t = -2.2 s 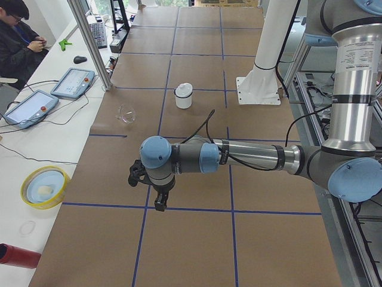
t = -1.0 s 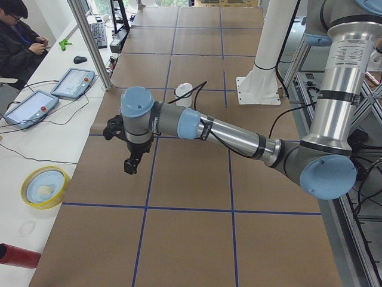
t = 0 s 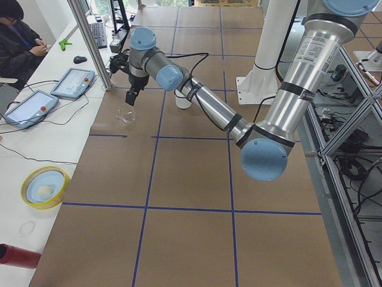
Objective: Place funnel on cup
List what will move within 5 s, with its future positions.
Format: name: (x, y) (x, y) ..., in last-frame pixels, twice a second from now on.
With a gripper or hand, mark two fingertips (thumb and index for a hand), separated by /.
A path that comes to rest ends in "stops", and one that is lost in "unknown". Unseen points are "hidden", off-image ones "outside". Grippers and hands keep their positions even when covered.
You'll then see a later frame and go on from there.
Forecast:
white round lid: hidden (184, 89) (184, 89) (184, 89) (184, 89) (184, 89) (184, 89) (184, 89) (185, 95) (186, 101) (187, 107)
robot's left gripper: (131, 105)/(141, 91) (160, 88)/(161, 75) (173, 89)/(172, 78) (180, 90)/(178, 80) (180, 90)/(178, 82) (182, 91)/(180, 82) (182, 91)/(181, 83) (183, 89)/(182, 85) (179, 82)/(178, 78) (179, 91)/(178, 87) (187, 108)/(186, 104)

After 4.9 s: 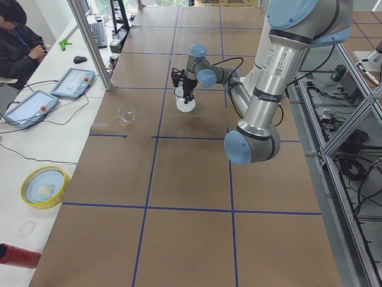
white round lid: (186, 105) (189, 111) (191, 116) stops
human hand on the left: (41, 47)/(45, 53) (44, 49)/(46, 53) (46, 50)/(47, 53) stops
robot's left gripper: (186, 103)/(184, 99) (191, 114)/(189, 110) (191, 113)/(190, 108) (183, 107)/(183, 96) (159, 101)/(157, 88) (135, 102)/(128, 88) (130, 109)/(120, 96) (130, 112)/(120, 101) (126, 111)/(120, 105) (123, 110)/(121, 107) (119, 101)/(118, 101)

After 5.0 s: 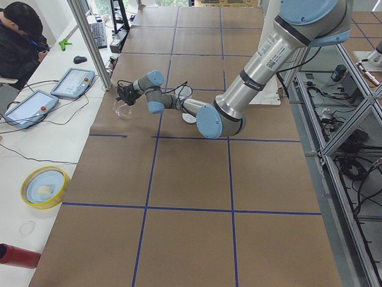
clear glass funnel: (122, 108) (137, 84) (154, 75) (173, 75) (181, 78) (182, 82) (183, 86) (184, 88) stops
robot's left gripper: (119, 101)/(118, 101) (128, 74)/(127, 73) (155, 62)/(154, 61) (174, 68)/(174, 68) (176, 74)/(175, 74) (179, 79)/(178, 79) (182, 81)/(182, 81) (182, 82)/(182, 82) (182, 83)/(181, 83) (182, 85)/(179, 79) (176, 84)/(175, 74)

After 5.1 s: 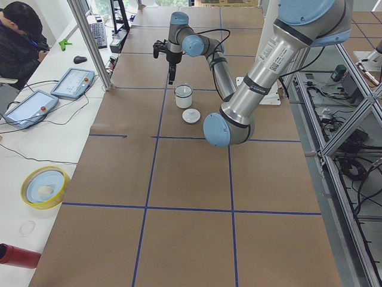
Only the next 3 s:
robot's left gripper: (171, 85)/(171, 74) (145, 115)/(154, 103) (142, 185)/(155, 167) (163, 223)/(172, 201) (170, 226)/(178, 203) (168, 223)/(176, 200) (167, 219)/(172, 196)

